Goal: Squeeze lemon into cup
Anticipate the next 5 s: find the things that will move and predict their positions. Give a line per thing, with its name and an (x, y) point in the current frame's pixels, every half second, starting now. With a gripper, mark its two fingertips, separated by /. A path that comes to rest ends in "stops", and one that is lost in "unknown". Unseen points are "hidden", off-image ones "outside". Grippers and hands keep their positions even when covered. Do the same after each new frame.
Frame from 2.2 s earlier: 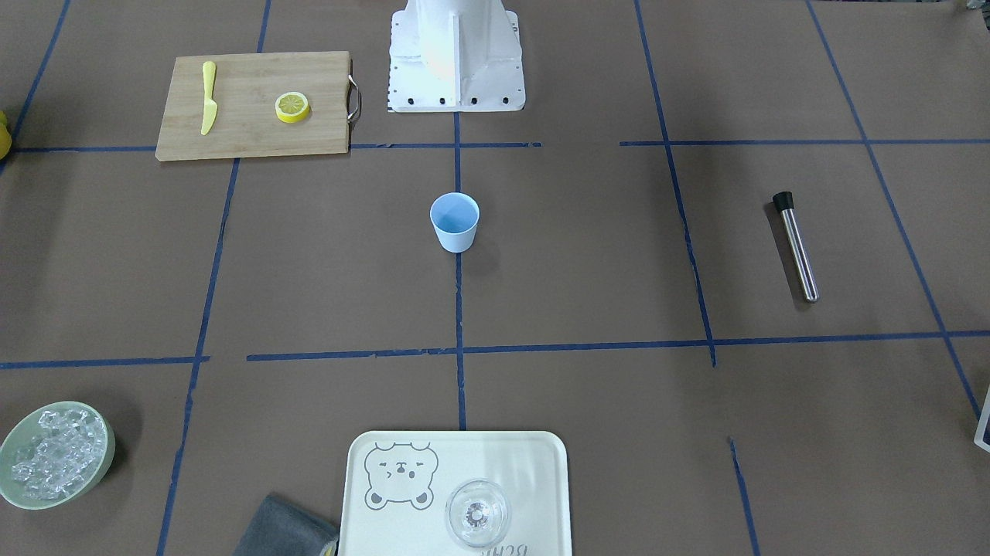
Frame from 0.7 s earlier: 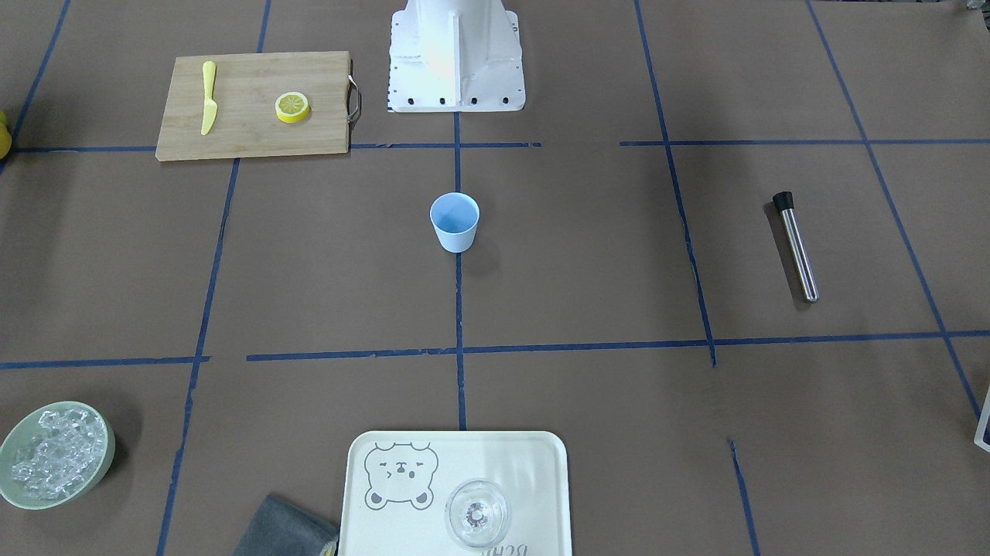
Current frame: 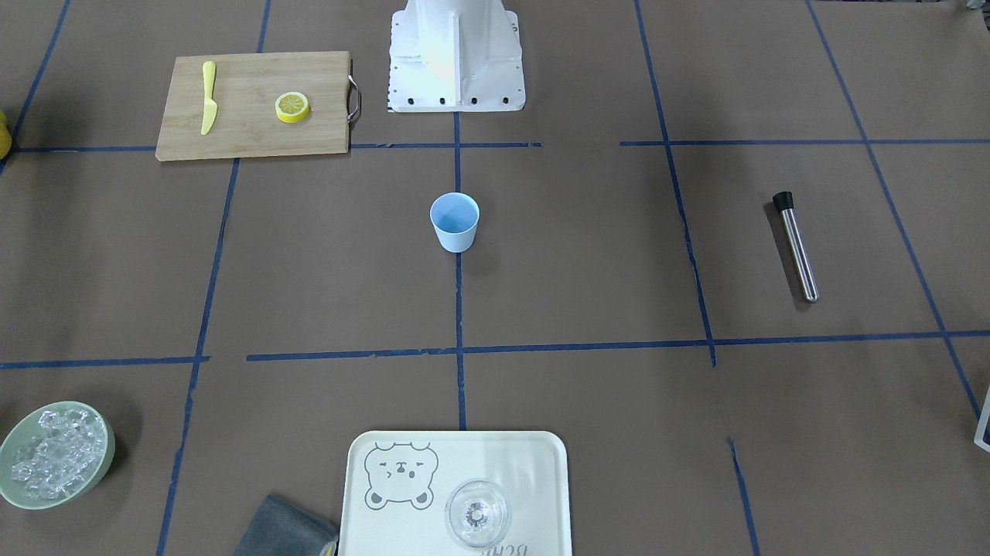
robot's left gripper: outside outside outside/(987, 179) outside/(980, 176) outside/(969, 167) outside/(969, 166) outside/(969, 165) outside/(968, 163) stops
robot's right gripper: (43, 203)/outside (174, 169)/(126, 174) (268, 113)/(222, 115) (299, 93)/(253, 93) (312, 96)/(267, 95) (313, 102)/(269, 101) (314, 103)/(271, 101) (313, 105)/(271, 103) stops

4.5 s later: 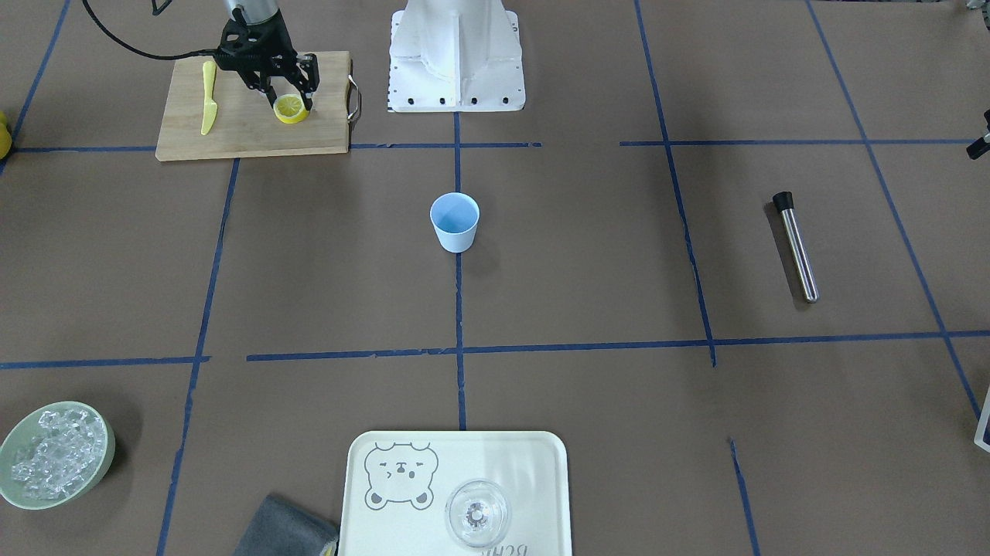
lemon slice: (289, 107) (288, 107) (288, 106) (286, 102) (296, 102) (322, 110) (369, 141) (421, 179) (443, 196) (447, 201) (448, 206)
robot's left gripper: outside/(966, 160) outside/(965, 157) outside/(963, 153) outside/(963, 153) outside/(963, 153) outside/(962, 152) outside/(962, 151) outside/(961, 150) outside/(959, 146) stops
robot's right gripper: (308, 108)/(278, 107) (306, 107)/(279, 106) (305, 105)/(278, 104) (304, 100)/(277, 99) (310, 98)/(282, 98) (342, 103)/(314, 105) (382, 142)/(354, 141) (438, 178)/(408, 174) (464, 198)/(433, 193) (467, 203)/(436, 197) (469, 205)/(433, 198)

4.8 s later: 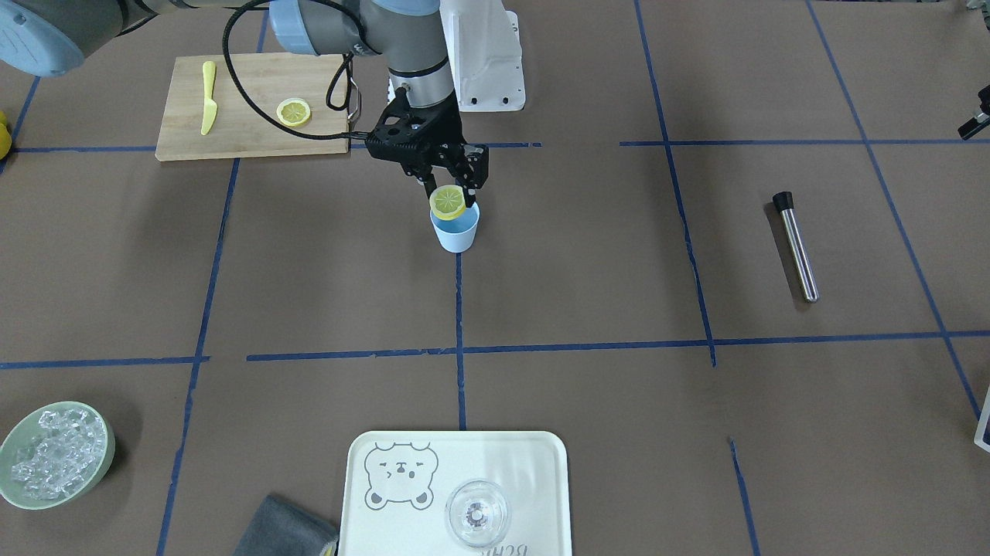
lemon slice: (447, 202) (450, 212) (452, 222) stops
steel muddler with black tip: (795, 246) (795, 246) (795, 246) (795, 246) (795, 246) (795, 246) (795, 246) (764, 234) (732, 223) (700, 211) (605, 191)
robot's left gripper: outside/(958, 141) outside/(957, 141) (964, 204)/(916, 179) (875, 258)/(826, 252) (839, 278)/(793, 278) (830, 277)/(791, 277) (818, 274)/(784, 275) (810, 274)/(784, 274) (796, 274)/(781, 273) (707, 244)/(691, 239) (559, 207)/(543, 196)
robot's right gripper: (468, 205)/(434, 198) (471, 204)/(433, 196) (435, 205)/(386, 194) (300, 218)/(245, 209) (226, 220)/(171, 215) (222, 218)/(167, 214) (222, 217)/(168, 213) (223, 217)/(169, 212) (225, 215)/(171, 211) (224, 213)/(169, 209) (205, 214)/(151, 209)

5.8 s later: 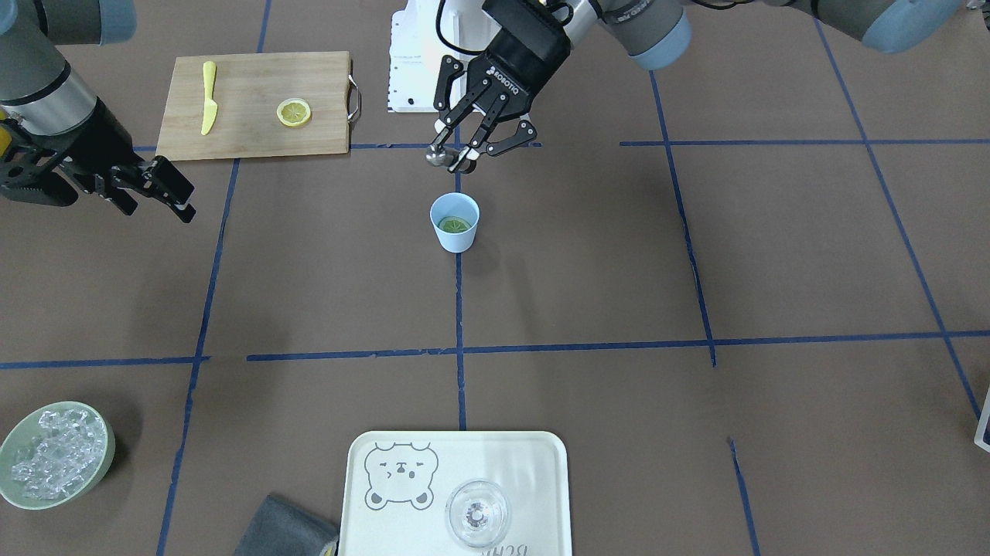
steel muddler with black tip: (452, 159) (452, 171) (453, 184) (452, 196) (449, 206) (446, 204) (444, 200) (439, 186) (431, 157) (511, 187) (612, 222)
robot's left gripper: (447, 172)/(429, 158) (459, 183)/(440, 172) (462, 187)/(443, 179) (454, 200)/(435, 192) (450, 206)/(432, 199) (449, 206)/(432, 199) (446, 203)/(430, 196) (434, 176)/(416, 168) (426, 148)/(406, 137) (487, 183)/(465, 175) (640, 249)/(619, 239)

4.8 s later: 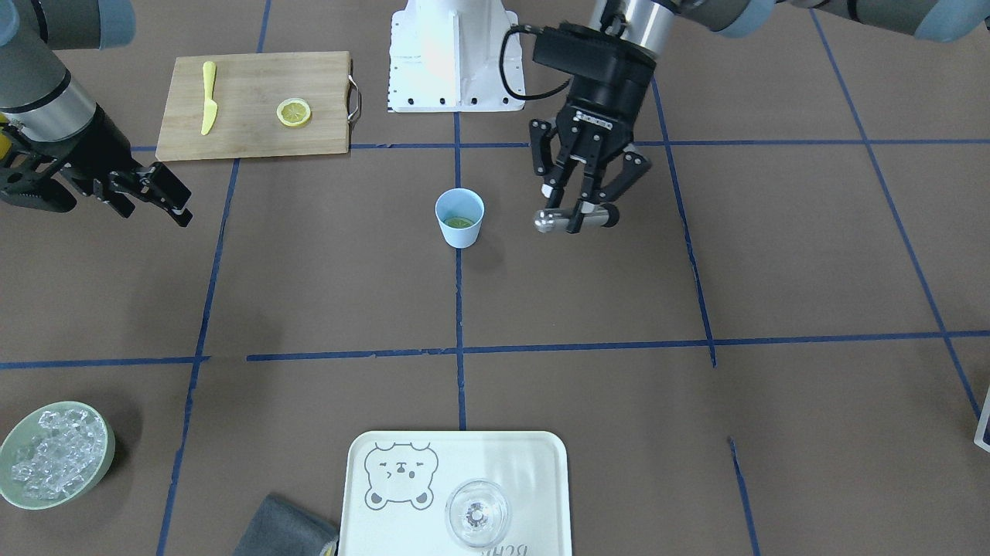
steel muddler with black tip: (577, 218) (667, 228) (738, 235) (775, 237) (812, 239) (807, 238) (797, 235) stops
robot's left gripper: (568, 234)/(548, 224) (719, 260)/(699, 252) (799, 251)/(780, 247) (821, 259)/(804, 257) (826, 270)/(811, 269) (825, 268)/(810, 268) (803, 264)/(788, 264) (801, 263)/(786, 263) (805, 262)/(779, 262) (821, 247)/(771, 241) (873, 230)/(820, 217)
robot's right gripper: (187, 221)/(133, 213) (186, 222)/(133, 213) (183, 221)/(130, 212) (183, 219)/(130, 210) (185, 218)/(132, 210) (185, 218)/(133, 210) (186, 218)/(133, 210) (186, 218)/(133, 210) (186, 218)/(133, 210) (183, 217)/(130, 209) (156, 203)/(102, 198)

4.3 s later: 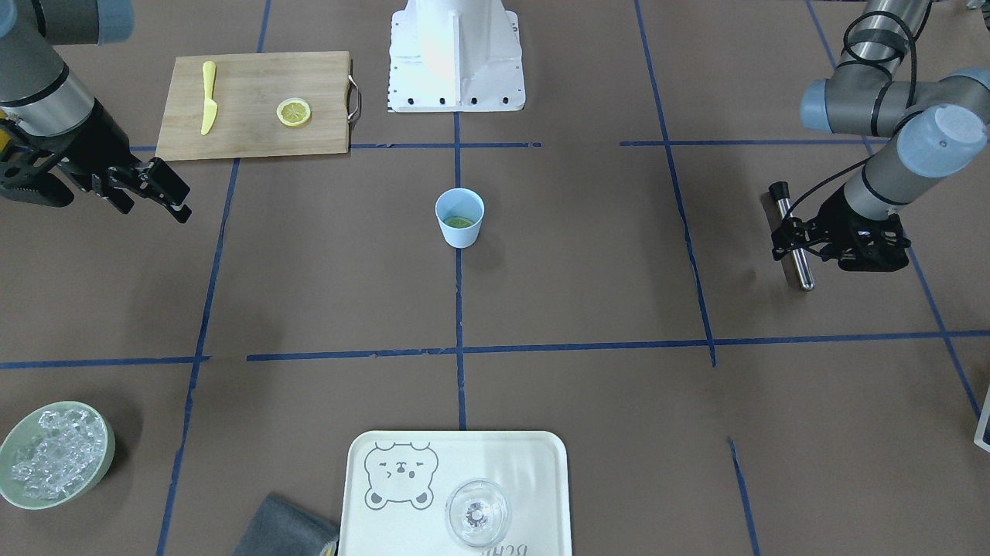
robot's left gripper: (813, 257)/(772, 256) (835, 235)/(784, 225) (918, 224)/(863, 208) outside/(948, 185) outside outside outside outside outside outside outside
robot's right gripper: (185, 218)/(132, 209) (179, 211)/(125, 204) (97, 204)/(39, 201) outside outside outside outside outside outside stops

